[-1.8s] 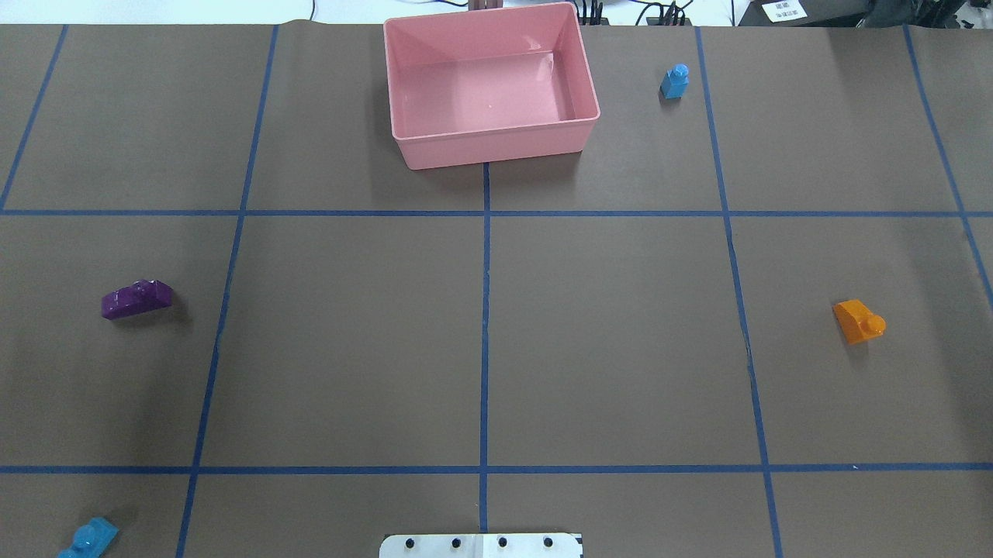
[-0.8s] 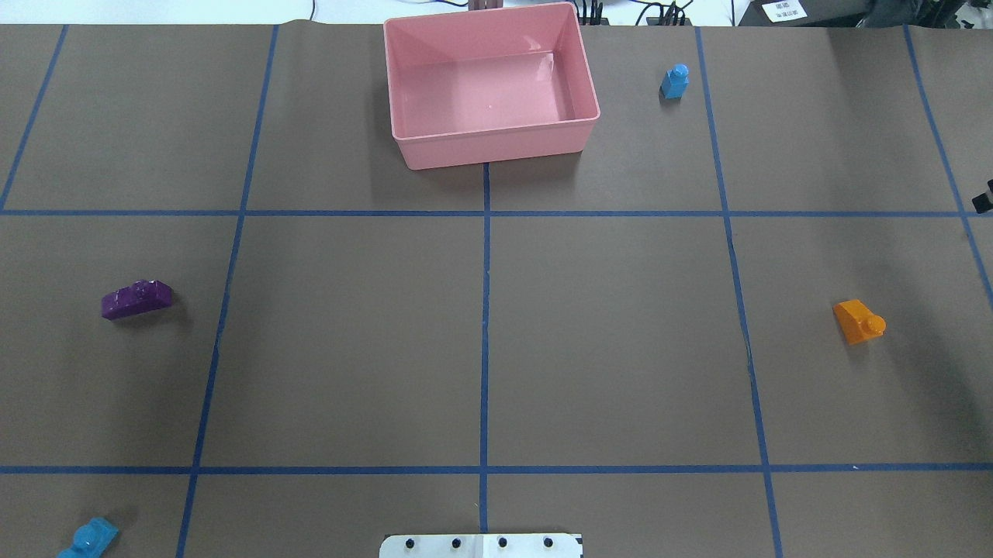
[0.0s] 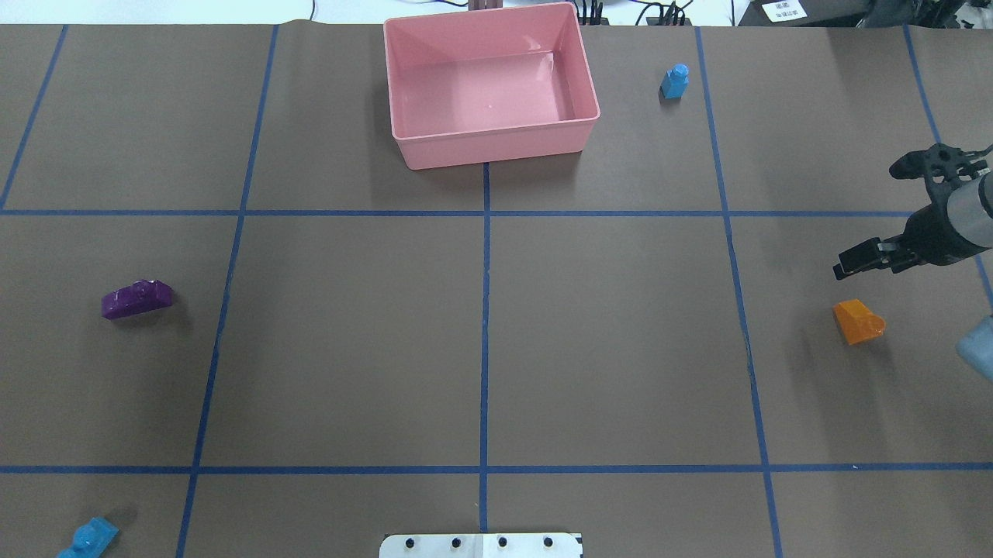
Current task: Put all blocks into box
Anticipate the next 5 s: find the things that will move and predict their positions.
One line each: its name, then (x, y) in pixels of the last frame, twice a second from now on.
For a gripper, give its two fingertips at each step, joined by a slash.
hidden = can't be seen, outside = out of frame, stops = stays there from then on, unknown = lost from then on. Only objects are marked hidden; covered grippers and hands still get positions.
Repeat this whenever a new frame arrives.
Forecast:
orange block: (858, 321) (858, 321) (858, 320) (869, 301) (863, 249) (811, 173) (696, 130) (614, 76) (568, 35) (537, 31) (526, 58)
robot's left gripper: outside outside outside outside outside outside/(51, 203) (29, 210)/(70, 246) (58, 232)/(95, 270) (85, 256)/(120, 296) (89, 266)/(124, 305) (97, 272)/(130, 311)
robot's right gripper: (838, 274)/(890, 268) (834, 321)/(885, 313) (839, 334)/(877, 328) (863, 309)/(883, 307) (870, 259)/(889, 261) (802, 177)/(824, 180) (677, 128)/(700, 133) (595, 72)/(618, 78) (552, 30)/(574, 35) (521, 33)/(542, 36) (509, 49)/(531, 51)

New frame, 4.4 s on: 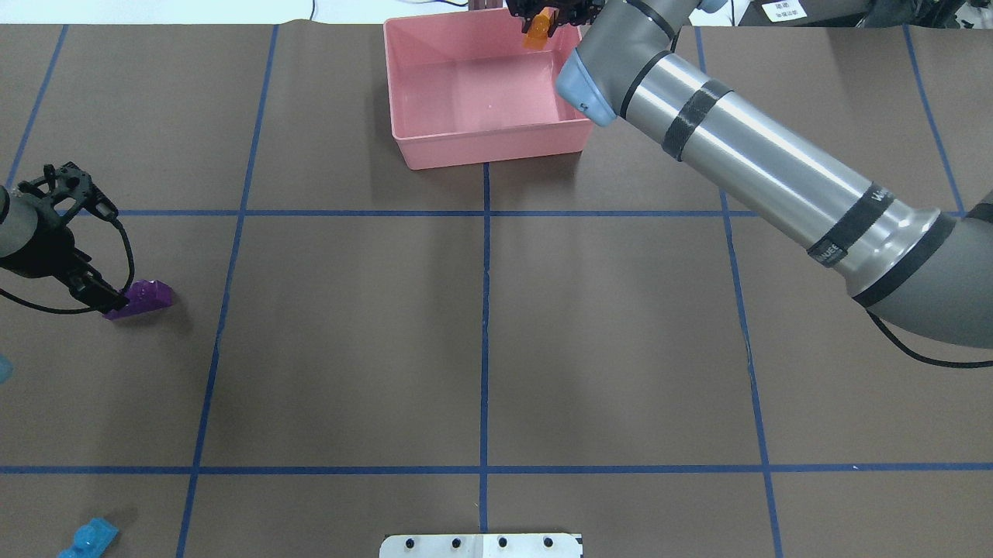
orange block: (538, 28) (527, 55) (516, 81) (511, 95) stops
purple block: (137, 299) (137, 299) (137, 299) (137, 299) (139, 303) (162, 290) (208, 228) (269, 130) (355, 57) (376, 34) (395, 18)
robot's left gripper: (89, 265)/(124, 304) (94, 271)/(128, 309) (120, 278)/(153, 317) (129, 279)/(160, 315) (142, 293)/(156, 306) (162, 290)/(178, 301) (198, 227)/(217, 236) (267, 116)/(290, 122) (352, 42)/(375, 44) (380, 17)/(403, 18) (389, 3)/(411, 4)
robot's right gripper: (525, 31)/(546, 33) (509, 49)/(531, 51) (492, 32)/(545, 37) (512, 7)/(571, 15) outside outside (671, 35)/(725, 23) (674, 72)/(725, 58) (673, 74)/(723, 59) (657, 83)/(705, 68) (663, 93)/(697, 82)

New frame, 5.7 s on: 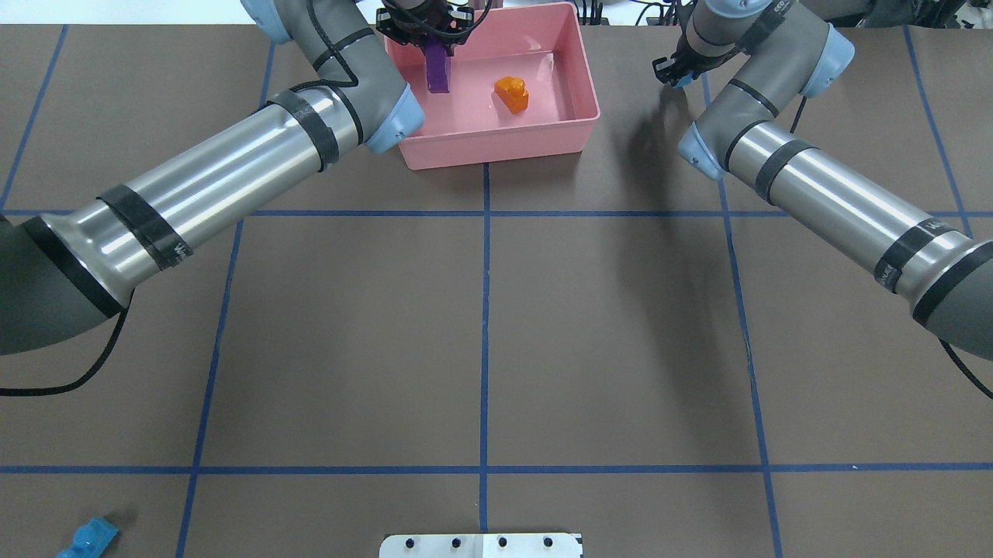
purple block: (438, 65) (454, 82) (471, 100) (488, 117) stops
small blue block: (683, 74) hidden hidden hidden (534, 23) hidden hidden (551, 73) stops
robot's left gripper: (430, 52)/(450, 52) (447, 74)/(469, 74) (424, 52)/(479, 49) (372, 8)/(435, 8) (249, 53)/(314, 62) (130, 147)/(196, 161) (55, 257)/(125, 272) (45, 367)/(112, 383) (37, 455)/(103, 471) (41, 506)/(106, 524) (48, 532)/(109, 551)
robot's right gripper: (674, 80)/(692, 74) (680, 35)/(699, 30) outside outside (525, 25)/(545, 22) (496, 31)/(546, 26) (505, 22)/(564, 20) (616, 70)/(677, 69) (747, 150)/(811, 145) (817, 208)/(884, 199) (853, 237)/(920, 225)

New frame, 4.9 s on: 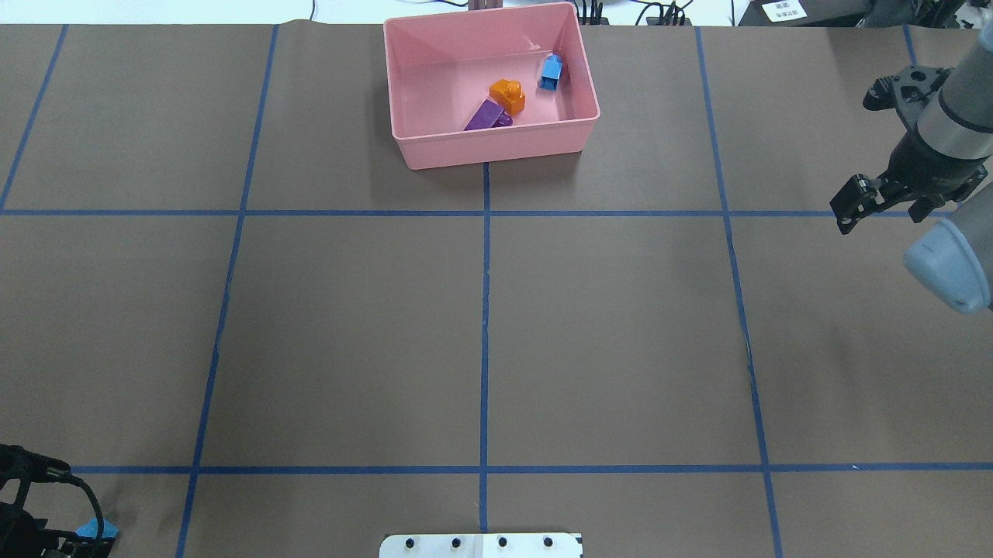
long blue block: (87, 544) (87, 544) (90, 545) (93, 547) (135, 500) (224, 341) (280, 208) (357, 114) (390, 80) (405, 66) (419, 53)
robot's left gripper: (47, 526)/(109, 545) (51, 544)/outside outside outside (128, 503)/(148, 507) (220, 331)/(241, 330) (268, 199)/(289, 194) (350, 100)/(373, 91) (379, 67)/(400, 58) (380, 60)/(400, 51) (405, 42)/(424, 34)
robot's right gripper: (842, 228)/(909, 218) (871, 250)/(938, 237) (902, 265)/(969, 249) (978, 298)/outside outside outside outside outside outside outside outside

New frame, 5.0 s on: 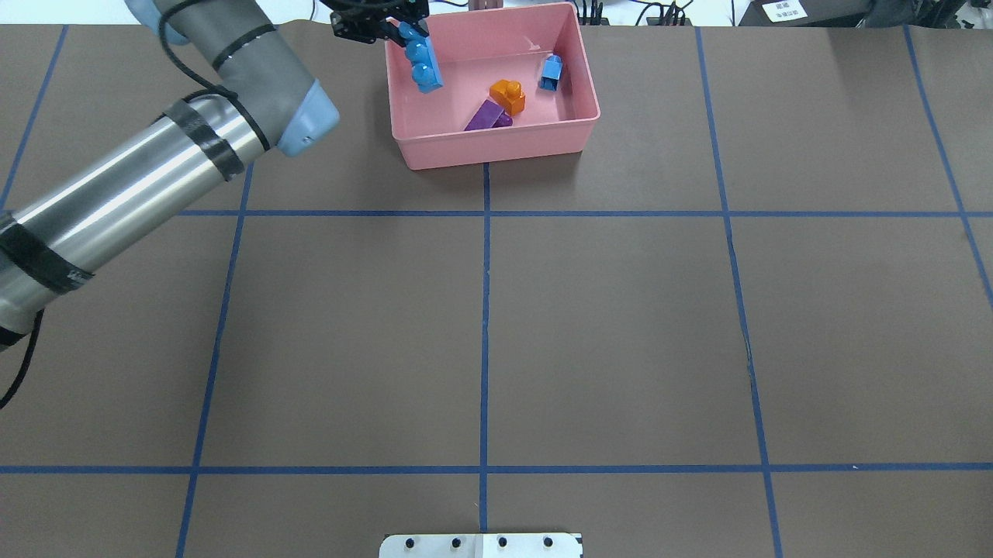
orange block: (506, 96) (511, 93) (517, 90) (524, 85) stops
long blue block: (419, 53) (451, 68) (482, 84) (499, 91) stops
green block: hidden hidden hidden hidden hidden hidden hidden (800, 49) (629, 22) (562, 39) (530, 66)
robot's left gripper: (404, 42)/(423, 33) (457, 60)/(475, 52) (464, 61)/(495, 47) (465, 57)/(518, 32) (448, 74)/(502, 49) (374, 80)/(427, 54) (238, 73)/(296, 60) (116, 77)/(178, 81) (45, 95)/(107, 112) (15, 110)/(76, 132) (6, 120)/(66, 143)
robot's right gripper: outside outside outside outside outside outside outside (776, 26)/(802, 23) (608, 1)/outside (541, 31)/(563, 29) (514, 49)/(534, 47)

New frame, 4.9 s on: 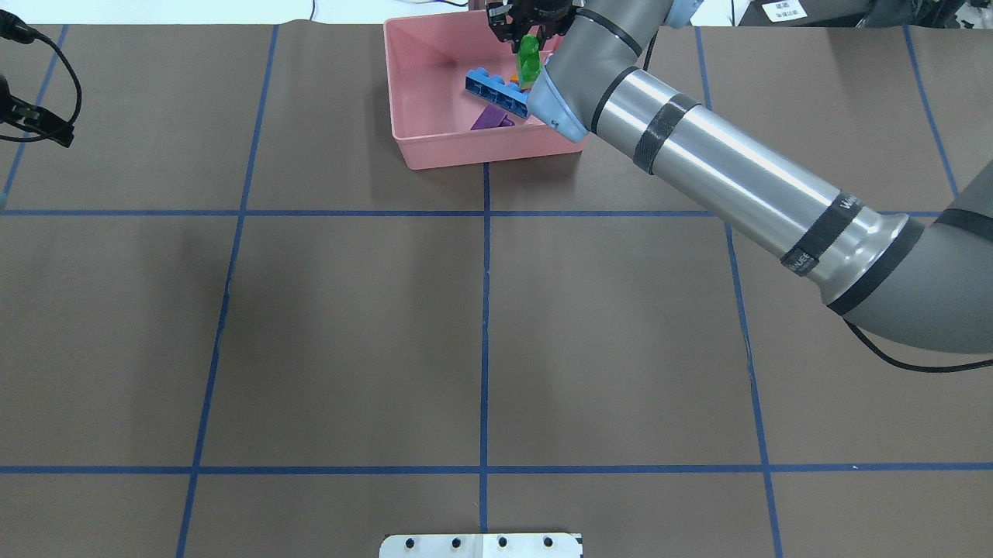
green block: (529, 59) (532, 83) (535, 107) (537, 119) stops
robot's left gripper: (8, 119)/(68, 141) (1, 121)/(61, 143) outside/(10, 126) outside outside outside outside outside outside outside outside
robot's right gripper: (516, 48)/(537, 46) (510, 39)/(547, 35) outside (745, 47)/(803, 34) (903, 125)/(957, 117) (971, 169)/outside outside outside outside outside outside

